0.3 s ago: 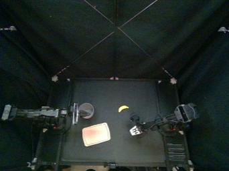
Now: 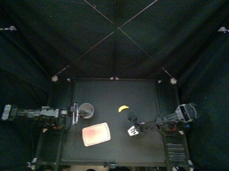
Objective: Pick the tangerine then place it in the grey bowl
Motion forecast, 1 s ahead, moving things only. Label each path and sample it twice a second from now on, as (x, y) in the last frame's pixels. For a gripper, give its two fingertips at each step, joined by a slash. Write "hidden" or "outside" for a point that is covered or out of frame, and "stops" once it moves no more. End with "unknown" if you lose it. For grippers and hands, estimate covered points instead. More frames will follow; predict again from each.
tangerine: hidden (116, 115) (103, 109)
right gripper: (132, 128)/(134, 133) (116, 112)/(115, 118) (102, 106)/(103, 112)

